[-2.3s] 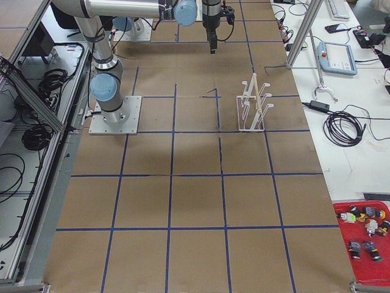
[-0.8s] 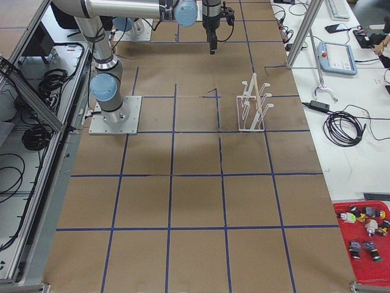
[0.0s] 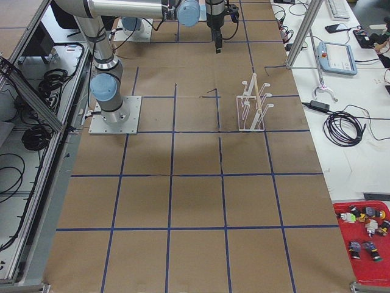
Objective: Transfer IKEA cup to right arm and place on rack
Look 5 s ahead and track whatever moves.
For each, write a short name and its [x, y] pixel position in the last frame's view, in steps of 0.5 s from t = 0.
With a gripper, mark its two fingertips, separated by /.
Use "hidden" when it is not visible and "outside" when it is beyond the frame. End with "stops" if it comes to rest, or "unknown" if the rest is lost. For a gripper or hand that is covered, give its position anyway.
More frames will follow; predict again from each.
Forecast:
robot's left gripper: outside outside [204, 0]/[204, 7] [204, 7]/[203, 14] [203, 8]/[203, 14] [204, 11]/[204, 13] [206, 5]/[206, 5] outside outside outside outside
robot's right gripper: [215, 41]/[218, 53] [214, 42]/[217, 54] [213, 43]/[216, 54] [213, 43]/[216, 54] [214, 43]/[217, 54] [213, 43]/[216, 55] [213, 43]/[216, 54] [222, 39]/[224, 52] [229, 30]/[226, 45] [231, 14]/[224, 32] [225, 12]/[216, 28]

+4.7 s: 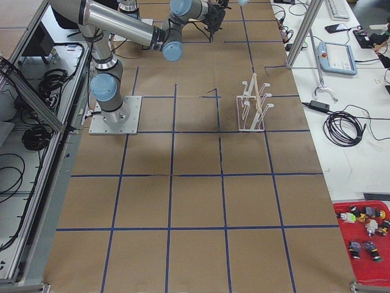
light blue cup: [243, 0] [238, 6] [232, 13] [226, 20] [222, 26] [222, 26] [222, 27] [223, 27] stops
robot's left gripper: outside [232, 5]/[232, 5] [227, 14]/[227, 14] [219, 21]/[218, 21] [216, 23]/[216, 23] [216, 23]/[216, 23] [216, 23]/[216, 23] [216, 23]/[216, 23] [216, 23]/[216, 23] [218, 22]/[217, 22] [223, 20]/[212, 19]
robot's right gripper: [230, 10]/[222, 28] [223, 12]/[215, 28] [223, 15]/[214, 30] [224, 17]/[214, 32] [225, 21]/[216, 36] [228, 22]/[218, 36] [230, 23]/[220, 37] [232, 23]/[222, 36] stops

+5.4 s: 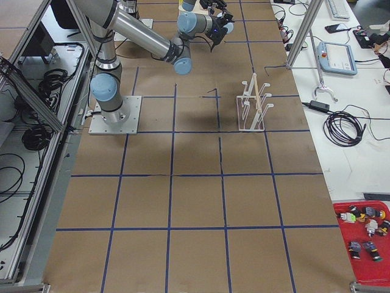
light blue cup: [227, 26] [238, 35] [249, 45] [260, 54] [270, 65] [275, 72] [273, 77] [271, 81] [268, 85] [266, 89] [266, 89]
robot's left gripper: [227, 14]/[215, 13] [236, 3]/[225, 3] [249, 4]/[245, 4] [238, 9]/[239, 14] outside/[217, 6] outside/[208, 1] outside outside outside outside/[185, 4] [186, 6]/[185, 12]
robot's right gripper: [234, 22]/[227, 33] [245, 28]/[239, 40] [255, 40]/[254, 53] [266, 56]/[266, 68] [279, 62]/[281, 72] [283, 66]/[286, 76] [279, 71]/[281, 81] [274, 74]/[277, 85] [273, 71]/[276, 86] [276, 63]/[279, 78] [272, 50]/[271, 68]

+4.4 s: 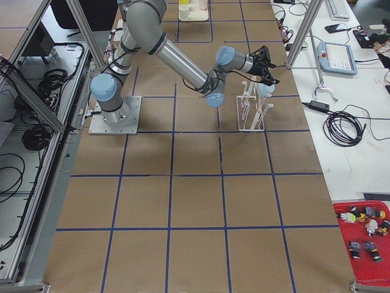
cream white cup: [184, 12] [184, 12] [184, 12] [184, 12] [184, 12] hidden hidden hidden hidden hidden [236, 6]
robot's left gripper: outside/[184, 1] [186, 5]/[185, 11] [185, 8]/[184, 14] [185, 10]/[184, 15] [185, 12]/[185, 12] outside outside outside outside outside [232, 7]/[231, 7]
robot's right gripper: [276, 66]/[279, 81] [274, 53]/[274, 71] [262, 37]/[258, 56] [250, 29]/[242, 47] [247, 29]/[237, 46] [246, 29]/[237, 46] [246, 29]/[237, 45] [246, 30]/[237, 46] [246, 31]/[237, 47] [245, 34]/[236, 49] [243, 31]/[234, 46]

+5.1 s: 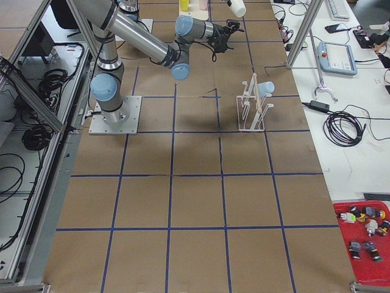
cream white cup: [236, 6] [232, 13] [228, 19] [224, 25] [224, 25] [224, 25] [225, 25] [225, 25] [224, 26] [225, 26] [230, 31]
robot's left gripper: [231, 8]/[230, 8] [224, 14]/[223, 14] [220, 17]/[220, 17] [219, 21]/[218, 21] [219, 21]/[218, 21] [218, 21]/[218, 21] [219, 21]/[218, 21] [219, 21]/[218, 21] [220, 20]/[218, 20] [225, 18]/[212, 17] [230, 5]/[217, 5]
robot's right gripper: [242, 29]/[233, 45] [238, 24]/[228, 39] [234, 21]/[224, 34] [233, 21]/[224, 34] [233, 22]/[224, 35] [233, 21]/[223, 34] [233, 19]/[223, 33] [232, 21]/[225, 31] [232, 21]/[225, 31] [232, 21]/[225, 31] [239, 25]/[231, 35]

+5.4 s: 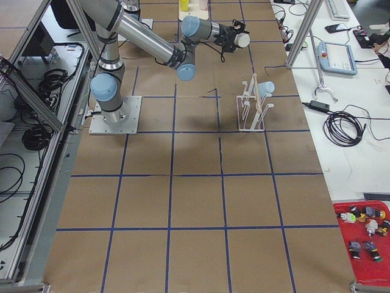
cream white cup: [241, 40] [256, 59] [266, 74] [276, 88] [278, 95] [275, 98] [271, 102] [269, 107] [268, 110] stops
robot's left gripper: outside [243, 0]/[238, 4] [239, 6]/[238, 11] [222, 0]/[223, 7] outside stops
robot's right gripper: [249, 34]/[243, 47] [261, 51]/[261, 64] [276, 74]/[279, 83] [284, 86]/[288, 95] [284, 91]/[288, 100] [278, 94]/[282, 104] [275, 95]/[279, 105] [275, 91]/[280, 104] [279, 80]/[284, 93] [274, 59]/[280, 72] [243, 49]/[248, 64]

